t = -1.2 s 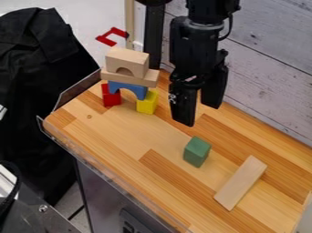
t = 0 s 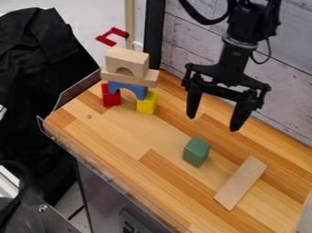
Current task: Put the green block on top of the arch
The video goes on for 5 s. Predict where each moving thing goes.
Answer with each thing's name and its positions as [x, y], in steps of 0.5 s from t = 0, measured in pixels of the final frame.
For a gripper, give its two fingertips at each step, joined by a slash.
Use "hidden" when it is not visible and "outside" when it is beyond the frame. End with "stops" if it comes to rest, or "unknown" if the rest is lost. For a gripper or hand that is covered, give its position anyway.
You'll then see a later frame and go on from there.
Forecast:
green cube block: [197, 152] [197, 152] [197, 152] [199, 152] [201, 153] [198, 130] [171, 76] [140, 48] [130, 45] [124, 46] [122, 44]
black robot gripper: [191, 117]/[234, 130] [187, 127]/[226, 142] [183, 136]/[218, 154] [184, 145]/[214, 160] [187, 153]/[214, 163] [184, 130]/[210, 138] [156, 78]/[183, 83] [125, 50]/[152, 54] [115, 47]/[142, 51] [110, 47]/[136, 50] [108, 44]/[133, 46]

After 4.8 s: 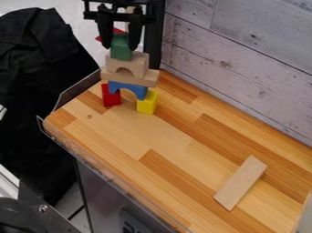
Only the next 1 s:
green cube block: [121, 47] [123, 41] [127, 46]
black robot gripper: [107, 48]/[133, 50] [109, 42]/[135, 44] [110, 49]/[142, 51]

